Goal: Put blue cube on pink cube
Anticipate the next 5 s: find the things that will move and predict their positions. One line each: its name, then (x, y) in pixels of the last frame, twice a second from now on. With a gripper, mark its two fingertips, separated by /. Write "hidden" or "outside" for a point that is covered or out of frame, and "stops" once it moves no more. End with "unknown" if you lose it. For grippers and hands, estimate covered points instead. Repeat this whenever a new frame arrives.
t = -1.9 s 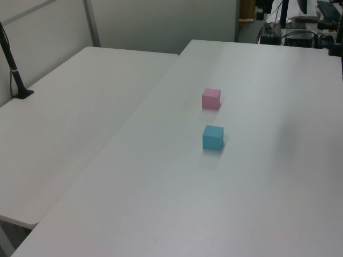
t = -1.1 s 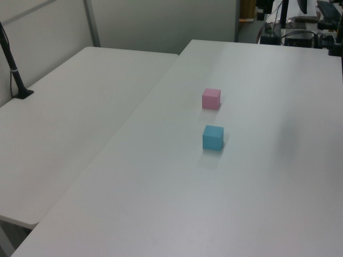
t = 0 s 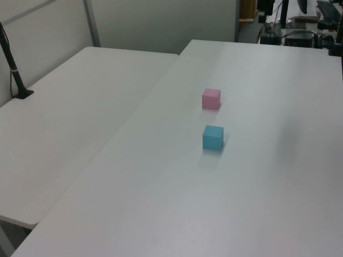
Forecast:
gripper: (269, 16)/(262, 23) (269, 15)/(263, 23) (268, 15)/(263, 23) (269, 15)/(263, 23) (269, 15)/(264, 23) (262, 30)/(257, 36) (248, 55)/(241, 61) (237, 84)/(228, 91) (235, 106)/(226, 118) (228, 115)/(217, 129) (226, 124)/(216, 139)

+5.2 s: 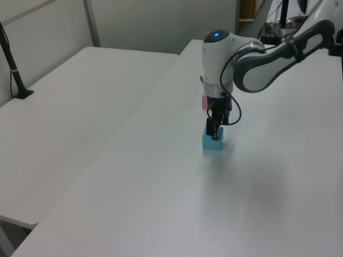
blue cube: (213, 138) (214, 138) (214, 138) (214, 137) (213, 130) (217, 100) (225, 75) (226, 65) (221, 63) (217, 67) (217, 74)
gripper: (225, 125)/(216, 141) (218, 118)/(207, 132) (218, 122)/(208, 137) (219, 125)/(210, 141) (216, 125)/(210, 135) (221, 93)/(215, 101) (229, 67)/(224, 75) (230, 58)/(226, 65) (225, 56)/(220, 63) (221, 61)/(216, 68) (222, 67)/(217, 74)

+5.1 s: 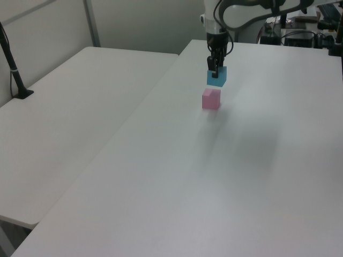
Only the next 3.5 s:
blue cube: (217, 76) (214, 81) (213, 84) stops
gripper: (220, 70)/(216, 77) (218, 75)/(213, 83) (216, 78)/(212, 85) (218, 73)/(211, 86) (220, 62)/(211, 75) (247, 19)/(235, 28) (264, 15)/(253, 25) (262, 23)/(253, 34)

